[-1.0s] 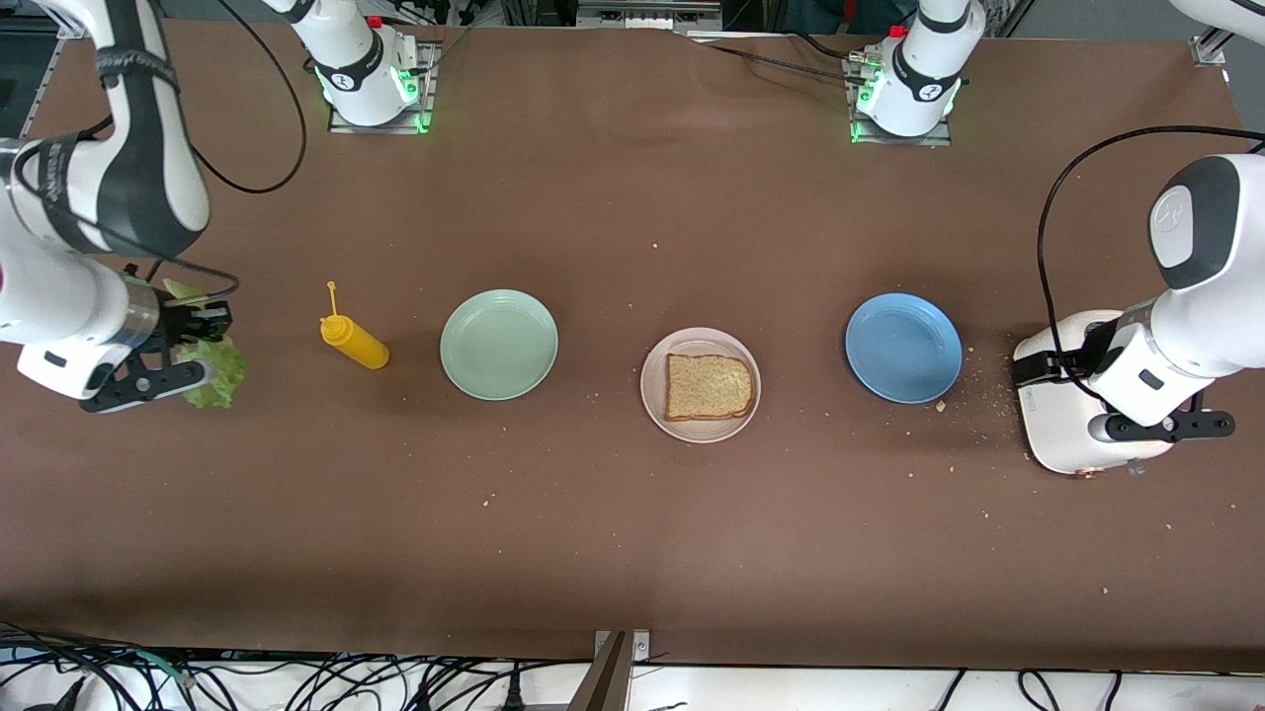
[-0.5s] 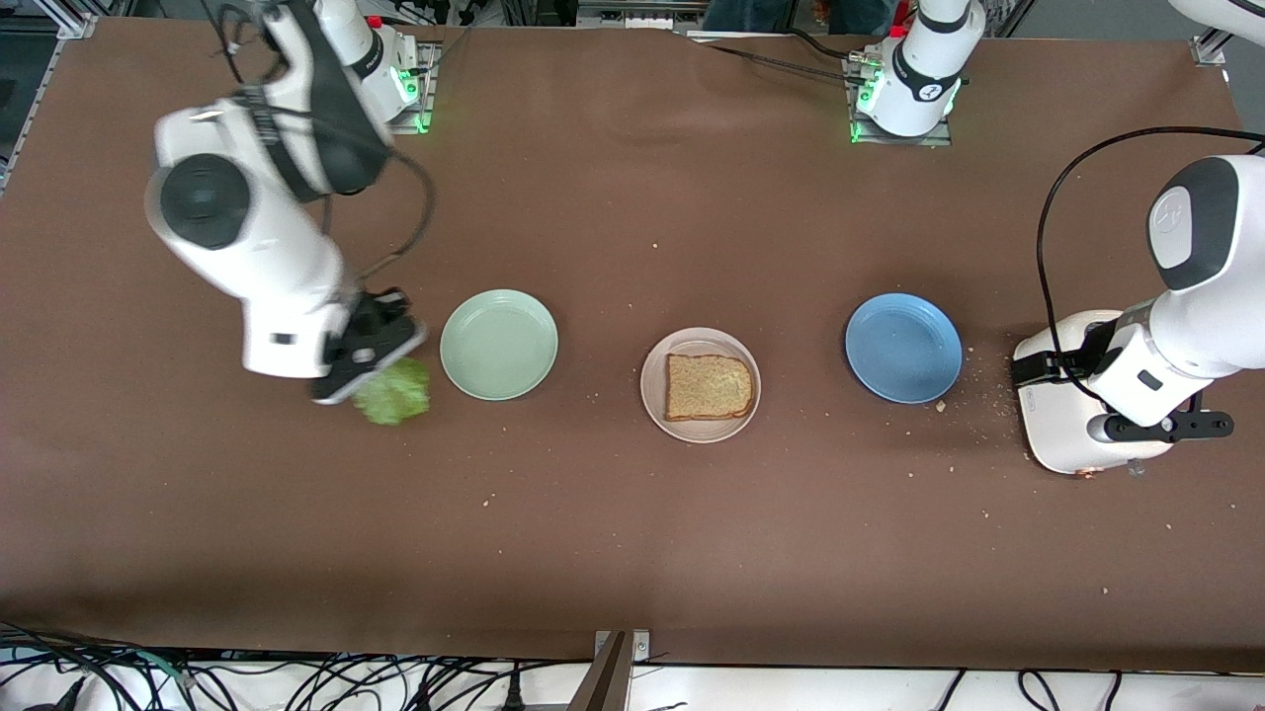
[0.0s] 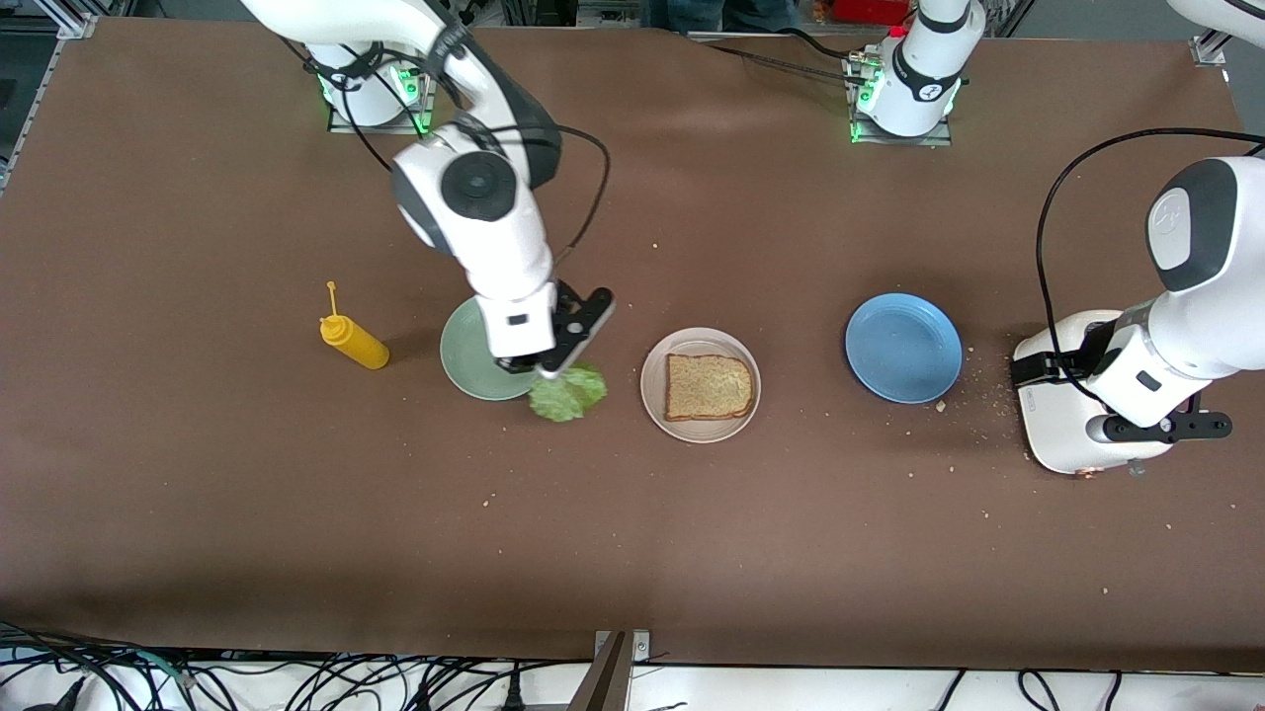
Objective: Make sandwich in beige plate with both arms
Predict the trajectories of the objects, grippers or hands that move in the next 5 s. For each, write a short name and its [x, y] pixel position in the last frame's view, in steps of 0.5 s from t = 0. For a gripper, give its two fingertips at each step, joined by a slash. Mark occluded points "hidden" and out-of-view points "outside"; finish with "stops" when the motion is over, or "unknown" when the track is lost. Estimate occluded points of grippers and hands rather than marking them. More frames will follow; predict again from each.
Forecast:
green lettuce leaf: [565, 393] [662, 419] [720, 417] [725, 417] [715, 422] [699, 448] stops
slice of toasted bread: hidden hidden [1142, 357] [1144, 357] [1145, 358] [1149, 359] [1152, 358] [1144, 352] [1018, 356] [849, 362] [772, 358]
robot's left gripper: [1016, 380]/[1084, 377] [1016, 380]/[1084, 377] [1067, 380]/[1139, 374] [1141, 363]/[1214, 360] [1149, 350]/[1218, 348] [1140, 348]/[1191, 346] [1143, 348]/[1151, 348] [1201, 326]/[1207, 326] [1023, 340]/[1026, 341] [850, 349]/[853, 352] [779, 343]/[782, 345]
robot's right gripper: [545, 364]/[549, 360] [637, 402]/[639, 398] [697, 407]/[699, 402] [701, 407]/[702, 403] [693, 411]/[696, 403] [680, 425]/[697, 385] [638, 421]/[665, 376] [492, 407]/[545, 365] [239, 391]/[312, 362] [110, 385]/[189, 375] [85, 364]/[157, 364]

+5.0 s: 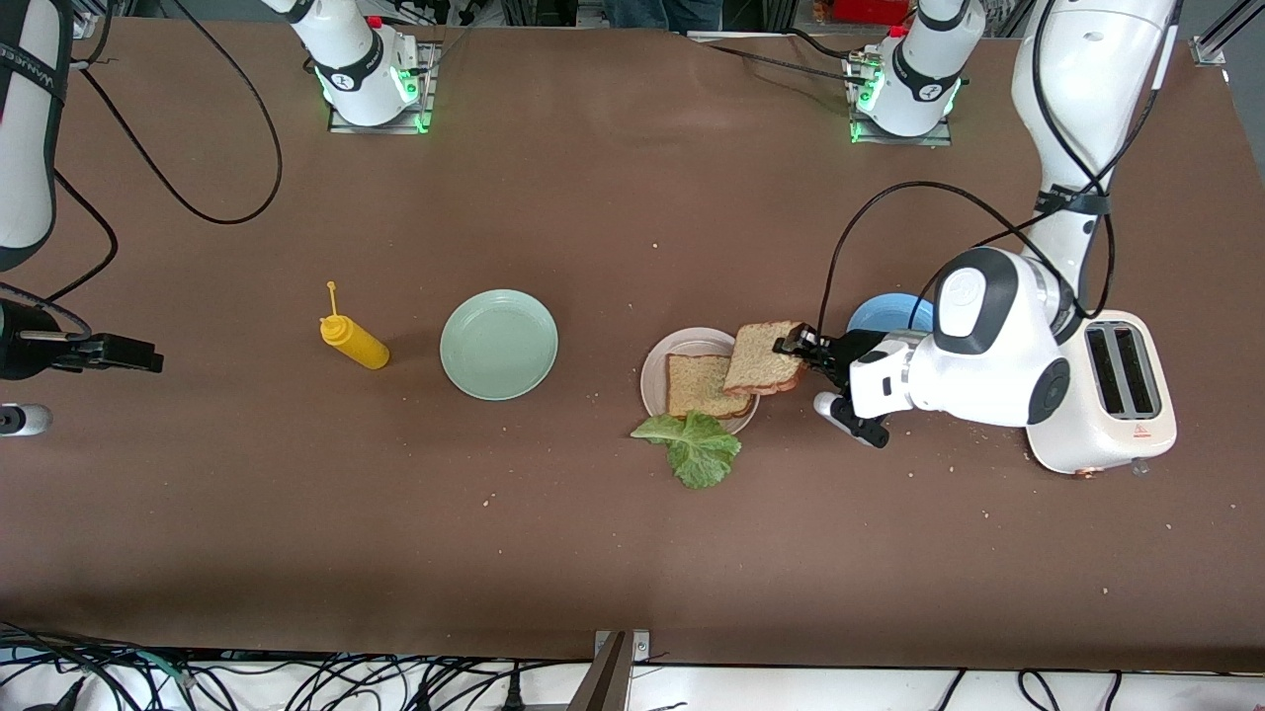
slice of toasted bread: [767, 357] [747, 379] [737, 377] [723, 381] [719, 386] [715, 391] stops
robot's left gripper: [776, 344]/[779, 346] [754, 366]/[757, 367] [747, 364]/[749, 365] [729, 369]/[732, 370] [710, 367]/[713, 368] [712, 381]/[722, 387] [744, 395]/[774, 411] [838, 424]/[879, 432] [969, 409]/[1023, 414] [1025, 366]/[1090, 371] [1063, 319]/[1137, 318]
robot's right gripper: [85, 364]/[158, 364] [98, 362]/[168, 369] [133, 358]/[196, 374] [134, 357]/[197, 373] [145, 358]/[209, 372] [145, 358]/[208, 372] [145, 358]/[208, 372] [145, 358]/[208, 372] [128, 357]/[198, 372] [134, 362]/[203, 376] [138, 354]/[206, 367]

